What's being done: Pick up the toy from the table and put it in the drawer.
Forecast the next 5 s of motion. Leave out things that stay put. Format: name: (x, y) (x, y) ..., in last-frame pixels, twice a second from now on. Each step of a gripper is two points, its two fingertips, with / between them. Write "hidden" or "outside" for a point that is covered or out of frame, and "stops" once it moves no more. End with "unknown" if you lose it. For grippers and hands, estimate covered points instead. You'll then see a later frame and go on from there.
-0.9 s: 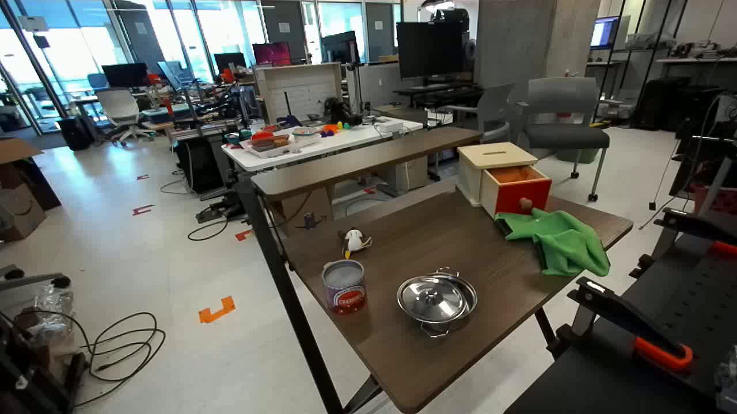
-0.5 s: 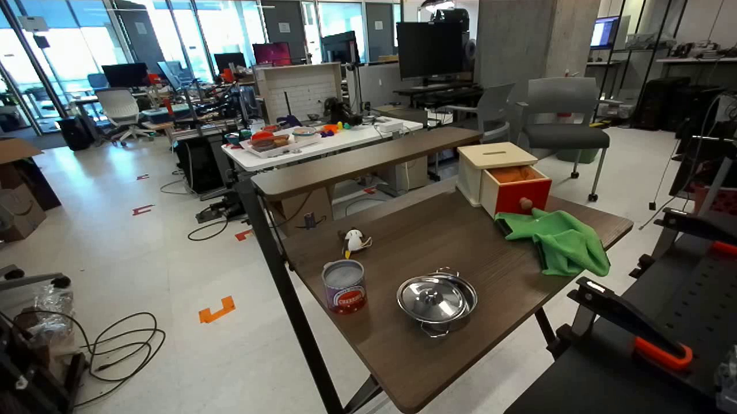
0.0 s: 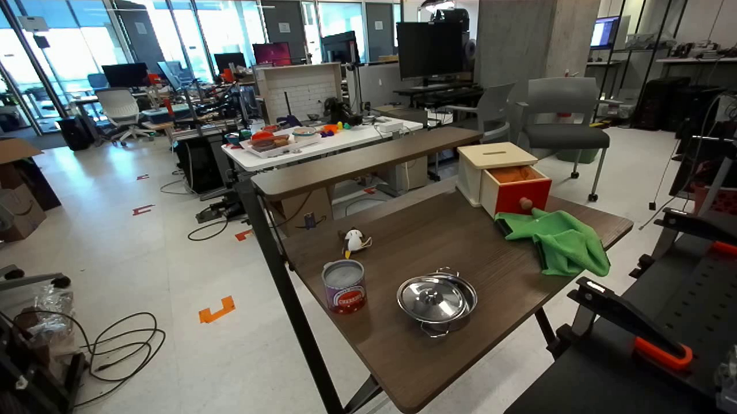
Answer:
gripper: outside outside (594, 42)/(566, 49) (504, 138)/(477, 158) (440, 178)/(412, 200) (399, 193)/(370, 213) (380, 202)/(351, 222) (370, 213)/(341, 232) (368, 228)/(346, 243) (362, 237)/(355, 242) (356, 237)/(352, 241)

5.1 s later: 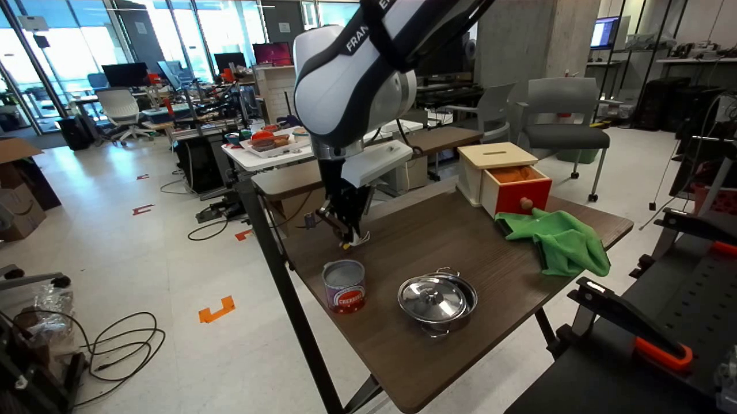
small white and brown plush toy: (351, 236) (367, 195) (401, 148) (447, 142) (494, 136) (519, 153) (521, 160) (515, 165) (512, 172) stops
gripper: (356, 234)/(351, 238) (371, 196)/(367, 199) (407, 151)/(402, 153) (453, 127)/(447, 128) (498, 139)/(493, 140) (527, 155)/(522, 156) (529, 162)/(523, 163) (523, 168)/(518, 169) (518, 175)/(513, 177) (518, 169)/(500, 173) (513, 134)/(483, 141)

